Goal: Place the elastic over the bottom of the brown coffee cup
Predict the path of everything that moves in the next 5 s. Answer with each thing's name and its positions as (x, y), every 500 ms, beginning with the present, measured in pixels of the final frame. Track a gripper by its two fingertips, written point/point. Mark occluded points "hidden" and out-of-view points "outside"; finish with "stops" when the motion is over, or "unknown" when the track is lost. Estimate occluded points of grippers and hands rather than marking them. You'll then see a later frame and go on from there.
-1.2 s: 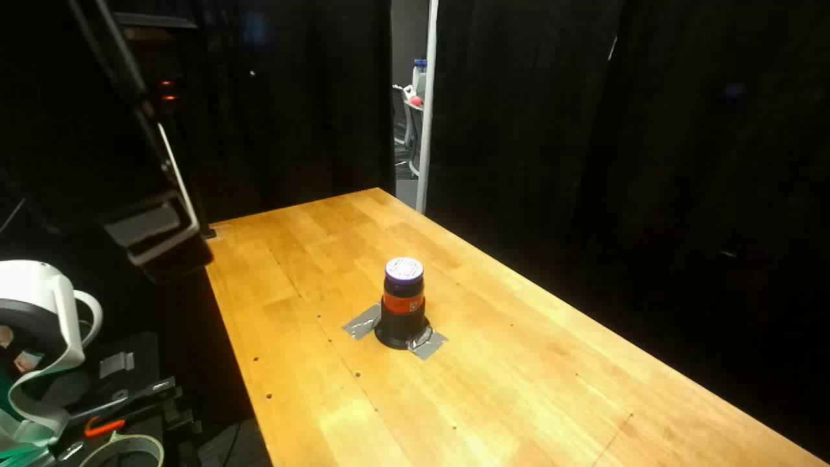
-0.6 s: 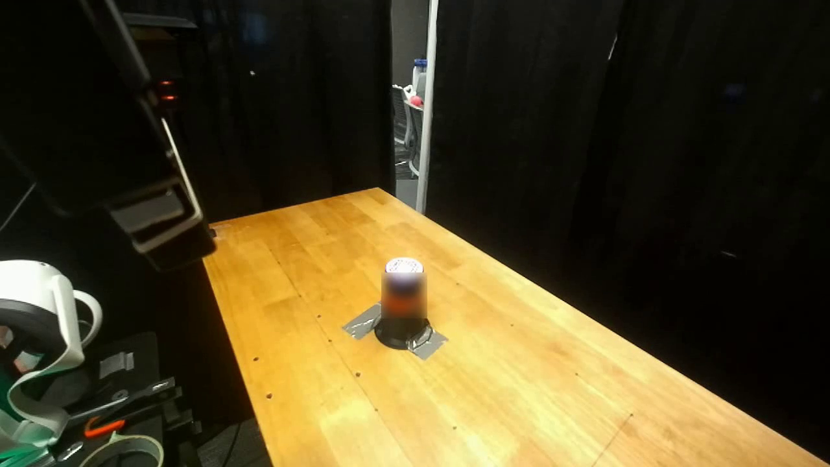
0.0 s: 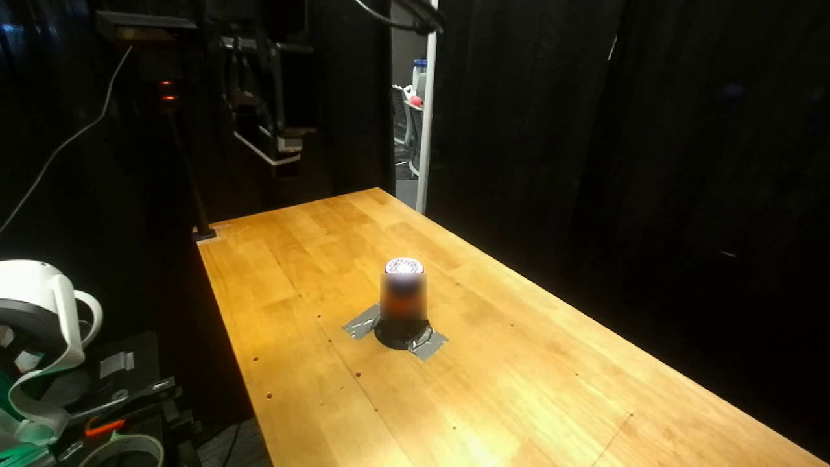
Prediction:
thin white elastic band: (266, 148) (350, 176) (378, 208) (402, 240) (420, 265) (419, 271) (410, 274) (400, 278) (388, 286) (381, 296) hidden
gripper: (288, 178)/(253, 154) (367, 201)/(334, 179) (395, 242)/(365, 218) (420, 261)/(390, 240) (434, 287)/(403, 267) (432, 291)/(401, 271) (418, 298)/(390, 273) (406, 302)/(382, 272) (392, 309)/(367, 278) (387, 320)/(361, 288) (389, 316)/(359, 289)

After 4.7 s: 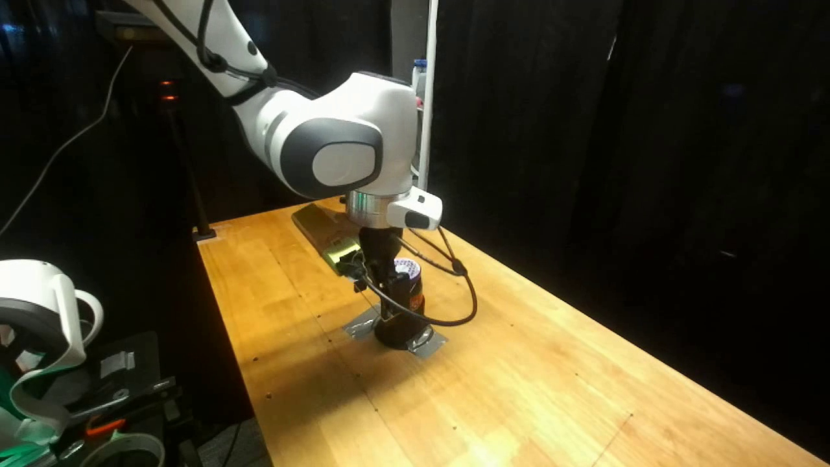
gripper: (387, 322)/(360, 291) (390, 311)/(360, 283) (376, 295)/(361, 278) (366, 259)/(364, 257) (362, 249)/(359, 246) (344, 284)/(340, 280) (347, 270)/(343, 267) (351, 281)/(333, 269) (360, 302)/(324, 274) (373, 317)/(334, 286) (371, 345)/(332, 311)

